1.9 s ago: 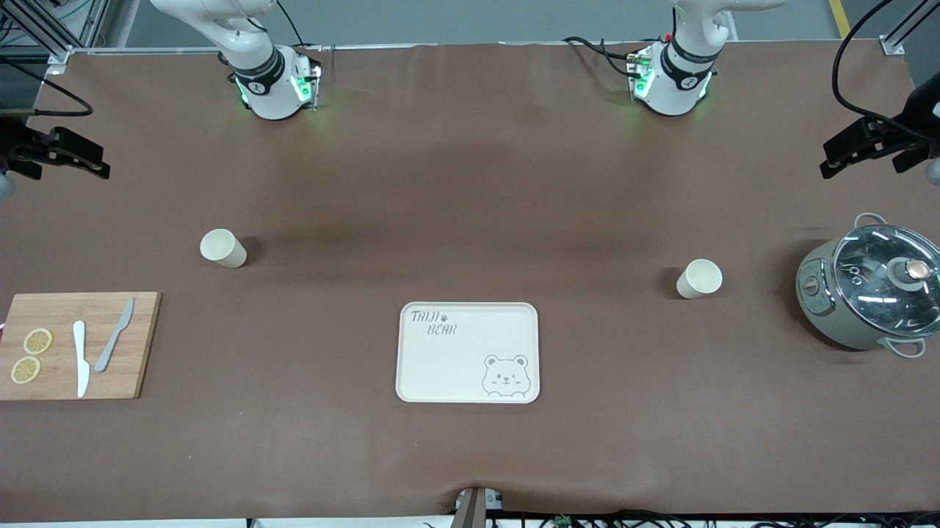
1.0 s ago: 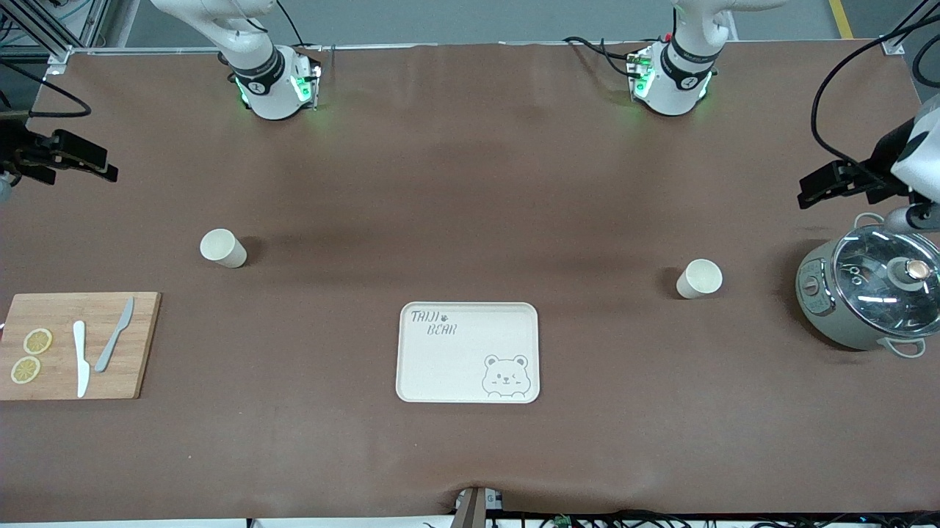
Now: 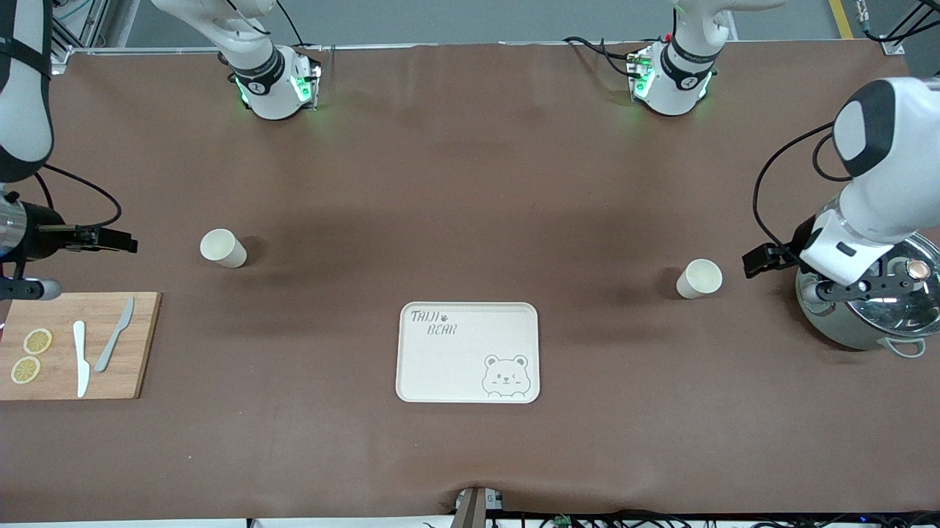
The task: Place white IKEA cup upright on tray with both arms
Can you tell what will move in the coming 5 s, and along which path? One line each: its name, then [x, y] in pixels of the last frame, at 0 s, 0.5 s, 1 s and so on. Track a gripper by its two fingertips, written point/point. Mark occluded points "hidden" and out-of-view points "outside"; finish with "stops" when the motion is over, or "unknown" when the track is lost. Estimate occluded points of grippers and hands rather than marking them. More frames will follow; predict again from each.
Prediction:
white cup: [223, 248] [223, 248] [223, 248] [223, 248] [223, 248] [223, 248] [222, 247] [210, 246] [196, 244] [207, 244] [239, 247]
white cup: [699, 279] [699, 279] [699, 279] [699, 279] [699, 279] [699, 279] [698, 279] [704, 285] [705, 288] [668, 289] [622, 286]
robot's left gripper: [749, 274]/[799, 269] [723, 282]/[768, 278] [710, 291]/[753, 288] [712, 281]/[753, 278] [702, 276]/[742, 274] [696, 279]/[735, 276] [697, 284]/[715, 283] [714, 292]/[715, 292] [720, 290]/[722, 290] [682, 291]/[684, 291] [632, 284]/[634, 283]
robot's right gripper: [83, 245]/[135, 246] [130, 255]/[173, 257] [159, 246]/[198, 250] [177, 242]/[214, 246] [193, 243]/[214, 245] [203, 245]/[211, 246] [208, 245]/[209, 245] [190, 243]/[191, 243] [178, 240]/[179, 240] [181, 237]/[181, 237] [215, 237]/[216, 238]

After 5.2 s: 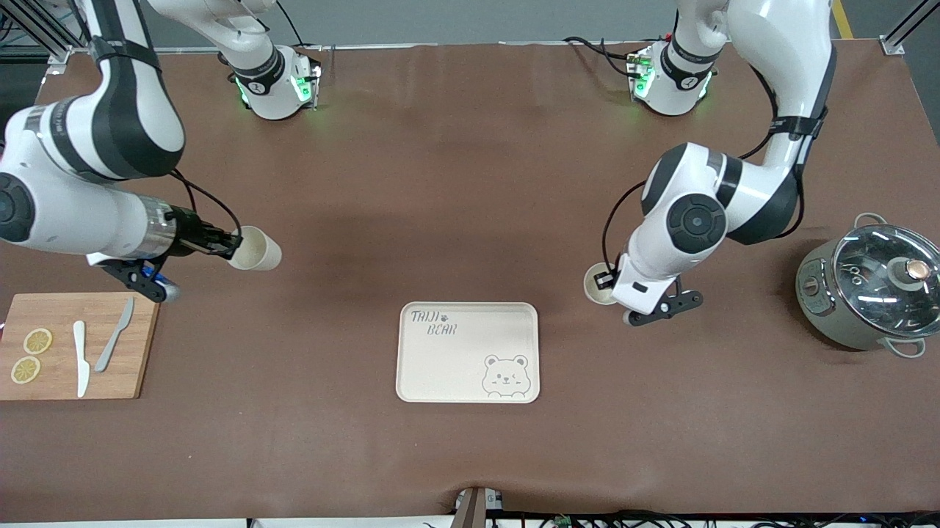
white cup: [256, 249] [297, 271] [361, 290] [391, 299] [401, 309] [407, 320] [414, 330] stops
white cup: [604, 283] [580, 298] [540, 314] [516, 324] stops
robot's left gripper: [616, 282]/[618, 282] [591, 295]/[593, 295] [551, 310]/[552, 309] [522, 324]/[523, 323] [522, 323]/[523, 322] [516, 340]/[539, 326] [588, 333]/[631, 311] [711, 285]/[763, 267] [766, 243]/[824, 225] [811, 211]/[875, 196] [808, 211]/[872, 197]
robot's right gripper: [237, 240]/[238, 240] [286, 261]/[287, 262] [352, 278]/[353, 279] [389, 287]/[390, 288] [410, 306]/[410, 306] [409, 316]/[410, 320] [395, 301]/[407, 334] [334, 277]/[351, 321] [257, 241]/[283, 285] [200, 178]/[241, 218] [193, 156]/[241, 187]

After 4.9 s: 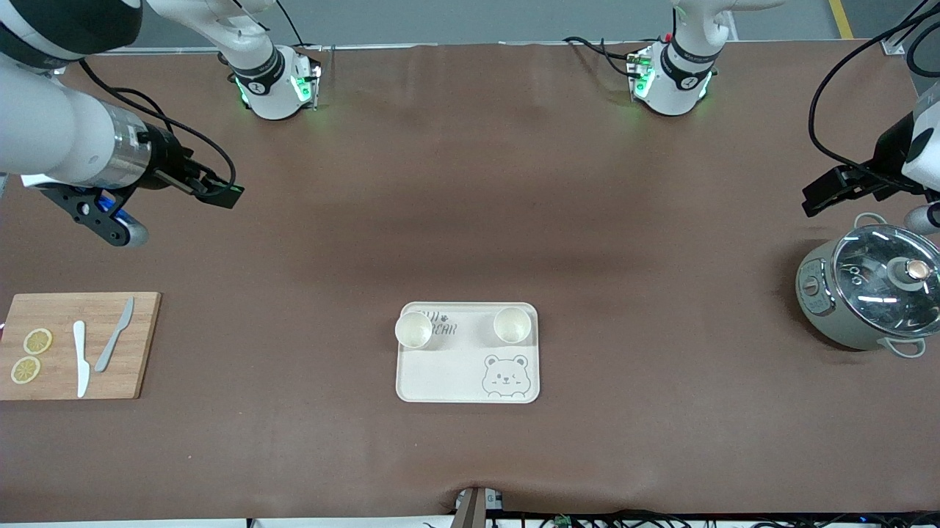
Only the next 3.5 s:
robot's left gripper: [808, 211]/[872, 197] [804, 207]/[868, 195] [789, 181]/[852, 173] [776, 170]/[838, 167] [790, 152]/[854, 149] [790, 151]/[854, 148] [798, 157]/[862, 154] [804, 160]/[868, 156]
robot's right gripper: [194, 156]/[241, 190] [141, 169]/[195, 190] [85, 182]/[142, 189] [75, 170]/[131, 173] [62, 165]/[117, 169] [42, 163]/[100, 167] [54, 161]/[114, 164] [55, 162]/[114, 166]

